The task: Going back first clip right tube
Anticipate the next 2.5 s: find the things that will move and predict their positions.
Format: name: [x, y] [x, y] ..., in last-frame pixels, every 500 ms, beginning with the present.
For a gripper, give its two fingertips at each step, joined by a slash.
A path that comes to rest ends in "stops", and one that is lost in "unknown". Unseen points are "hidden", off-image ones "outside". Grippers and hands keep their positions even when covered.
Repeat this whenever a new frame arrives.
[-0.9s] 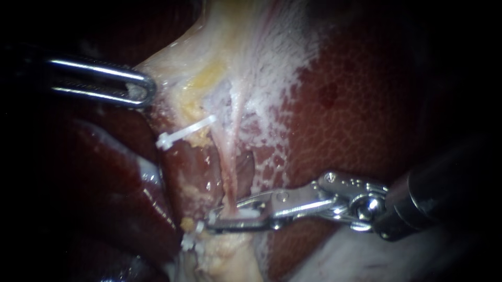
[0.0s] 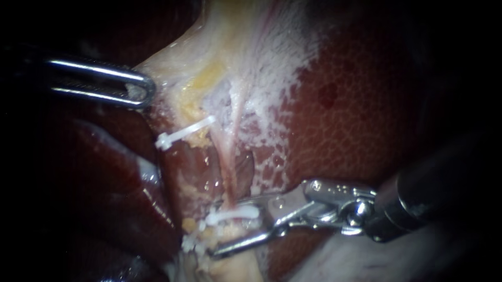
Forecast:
white surgical clip: [233, 215] [234, 213] [236, 211] [238, 210] [241, 209] [245, 208]
pale gallbladder tissue: [210, 72] [210, 72] [210, 72] [213, 73] [217, 75] [220, 77]
left gripper: [154, 89]/[151, 98] [153, 89]/[150, 98] [153, 89]/[150, 98] [157, 92]/[153, 100] [163, 96]/[159, 105] [169, 99]/[165, 109]
right gripper: [212, 207]/[212, 255] [226, 192]/[230, 241] [241, 177]/[248, 228] [260, 165]/[269, 217] [282, 153]/[292, 208] [304, 142]/[315, 200]

